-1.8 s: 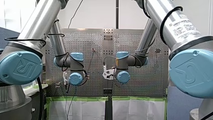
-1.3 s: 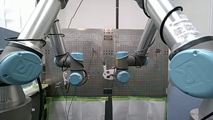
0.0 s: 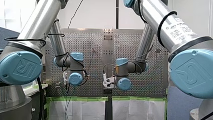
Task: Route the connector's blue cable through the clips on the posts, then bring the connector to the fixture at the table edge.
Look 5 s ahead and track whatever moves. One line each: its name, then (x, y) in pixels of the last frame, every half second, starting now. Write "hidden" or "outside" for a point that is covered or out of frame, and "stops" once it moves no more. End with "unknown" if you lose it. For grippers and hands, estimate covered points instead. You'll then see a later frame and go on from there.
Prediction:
thin blue cable with connector: (75, 88) (74, 88) (74, 87) (74, 84) (73, 80) (71, 76) (71, 76) (73, 76) (73, 76) stops
robot's left gripper: (84, 73) (81, 75) (82, 74) (81, 68) (82, 58) (82, 47) (80, 50) (81, 50) (83, 52) stops
robot's right gripper: (114, 79) (114, 79) (115, 77) (113, 65) (114, 56) (116, 48) (116, 50) (115, 49) (114, 50) (116, 49) (118, 48)

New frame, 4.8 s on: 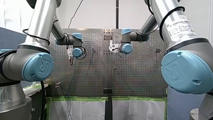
thin blue cable with connector: (74, 76) (76, 76) (76, 76) (76, 76) (76, 76) (76, 76) (77, 76) (79, 76) (82, 77) stops
robot's left gripper: (83, 51) (84, 51) (84, 49) (84, 49) (84, 50) (83, 52) (86, 50) (87, 52) (90, 52) (90, 50) (90, 50)
robot's right gripper: (117, 48) (117, 51) (116, 51) (116, 51) stops

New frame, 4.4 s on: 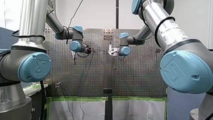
robot's left gripper: (90, 51) (91, 50) (91, 50) (95, 45) (101, 46) (105, 48) (100, 49) stops

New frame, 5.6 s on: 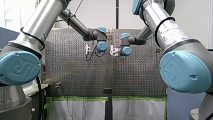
robot's left gripper: (99, 50) (100, 50) (100, 50) (101, 52) (100, 51) (101, 51) (101, 52) (102, 55) (103, 57) (104, 61) (104, 63)
robot's right gripper: (117, 53) (117, 54) (117, 54) (117, 54) (117, 54) (117, 54) (117, 55) stops

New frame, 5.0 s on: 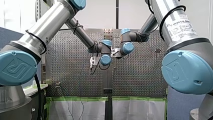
thin blue cable with connector: (81, 76) (79, 76) (79, 77) (80, 77) (81, 77) (81, 77) (84, 78) stops
robot's left gripper: (104, 63) (105, 66) (105, 67) (106, 70) (108, 70) (109, 72) (110, 70) (112, 70) (112, 71) (111, 70) (110, 69)
robot's right gripper: (117, 56) (117, 60) (119, 64) (122, 65) (123, 65) (126, 66) (128, 68) (128, 66) (130, 66) (129, 66) (129, 67)

